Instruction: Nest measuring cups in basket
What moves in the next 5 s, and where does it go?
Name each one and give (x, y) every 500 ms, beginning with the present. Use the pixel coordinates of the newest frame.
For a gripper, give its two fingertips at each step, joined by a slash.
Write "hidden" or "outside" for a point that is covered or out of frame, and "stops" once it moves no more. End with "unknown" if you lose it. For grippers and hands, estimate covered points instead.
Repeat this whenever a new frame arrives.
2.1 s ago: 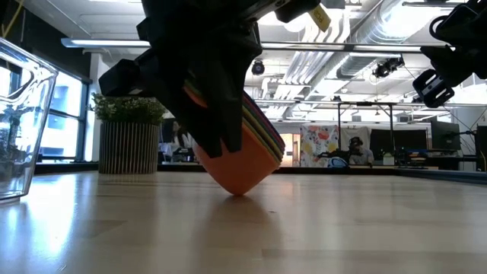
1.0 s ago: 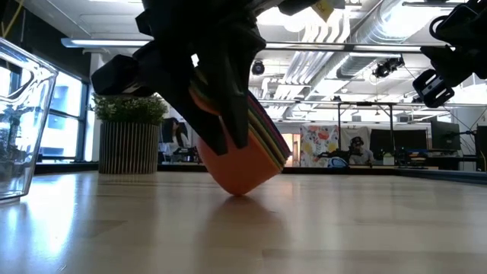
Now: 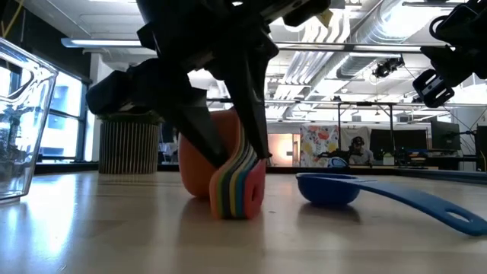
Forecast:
stack of colorful measuring cups with orange outer cup: (221, 162) (223, 162) (225, 162) (244, 150) (288, 120) (333, 91) (352, 103) (366, 127) (369, 145) (367, 150) (364, 155)
robot's left gripper: (228, 171)/(259, 159) (241, 174)/(276, 160) (235, 195)/(260, 188) (247, 191)/(263, 186) (294, 145)/(309, 137) (366, 100)/(377, 90) (375, 96)/(382, 85) (395, 120)/(401, 109) (398, 135)/(405, 121) (390, 144)/(400, 127) (377, 161)/(399, 127)

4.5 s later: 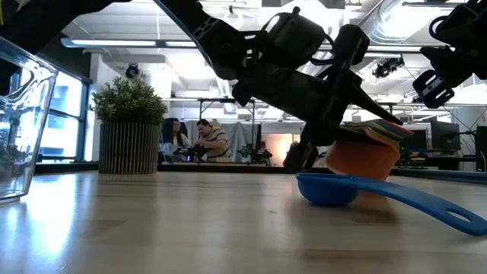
robot's left gripper: (390, 144)/(400, 127) (377, 161)/(399, 127) (360, 134)/(384, 101) (326, 95)/(353, 63) (279, 122)/(316, 96) (275, 122)/(316, 91) (236, 48)/(275, 12) (113, 2)/outside outside outside outside
robot's right gripper: (435, 42)/(423, 54) (435, 42)/(423, 54) (435, 42)/(423, 54) (435, 42)/(423, 54) (435, 42)/(423, 54) (435, 42)/(423, 54) (428, 40)/(417, 52) outside outside outside (325, 74)/(324, 87)

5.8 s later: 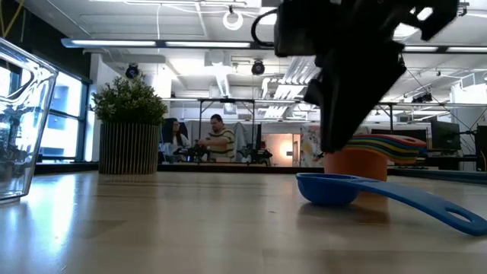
small blue measuring cup: (365, 195) (365, 195) (366, 193) (365, 177) (347, 123) (351, 68) (364, 84) (370, 111) (373, 131) (374, 136) (375, 137)
robot's right gripper: (336, 148)/(329, 151) (331, 160)/(326, 161) (333, 185)/(327, 184) (330, 189)/(329, 189) (318, 131)/(318, 131) (335, 70)/(335, 70) (358, 101)/(358, 101) (359, 119)/(359, 119) (362, 138)/(362, 139) (358, 138)/(360, 142) (361, 131)/(367, 141)

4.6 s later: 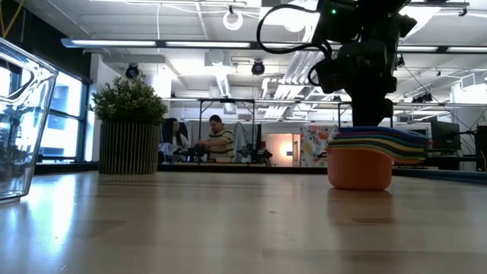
robot's left gripper: outside outside outside outside (111, 18)/(122, 6) (131, 37)/(143, 29) (144, 50)/(159, 44) (153, 54)/(169, 49) stops
robot's right gripper: (358, 137)/(361, 142) (361, 130)/(368, 140) (359, 112)/(367, 125) (376, 77)/(390, 97) outside outside outside outside outside/(347, 14) (338, 38)/(360, 48) (350, 54)/(379, 61)

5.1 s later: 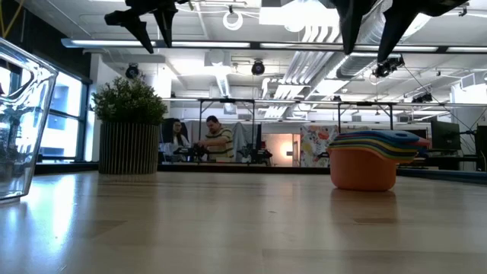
stack of colorful measuring cups with orange outer cup: (370, 160) (370, 160) (370, 160) (370, 160) (369, 160) (367, 159) (364, 158) (363, 158) (358, 156) (352, 151) (349, 152)
small blue measuring cup: (376, 139) (376, 139) (376, 139) (376, 139) (375, 139) (373, 139) (371, 138) (369, 136) (364, 133) (356, 127) (353, 128)
robot's right gripper: (350, 56)/(379, 62) (363, 85)/(415, 88) (354, 142)/(407, 148) (360, 168)/(412, 173) (378, 171)/(401, 173) (380, 171)/(402, 174) (377, 170)/(399, 173) (376, 169)/(398, 173) (372, 165)/(393, 170) (373, 152)/(392, 156) (366, 156)/(387, 162)

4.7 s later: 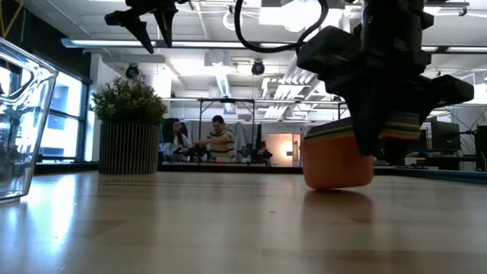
stack of colorful measuring cups with orange outer cup: (349, 149) (349, 154) (348, 158) (340, 154) (331, 148) (321, 142) (315, 140) (305, 138) (292, 134) stops
small blue measuring cup: (352, 125) (353, 130) (354, 136) (346, 132) (337, 126) (327, 120) (320, 118) (310, 115) (299, 111) stops
robot's left gripper: (153, 53)/(169, 49) (154, 53)/(170, 48) (154, 53)/(170, 48) (154, 53)/(170, 48) (154, 53)/(170, 48) (154, 53)/(170, 48) (154, 53)/(170, 48) (154, 53)/(170, 49) (154, 53)/(170, 49) (173, 48)/(189, 40) (167, 45)/(180, 35)
robot's right gripper: (371, 157)/(391, 161) (366, 160)/(388, 164) (361, 164)/(389, 168) (362, 165)/(381, 167) (357, 164)/(375, 167) (340, 146)/(358, 151) (334, 143)/(352, 148) (320, 139)/(337, 145) (307, 134)/(323, 141) stops

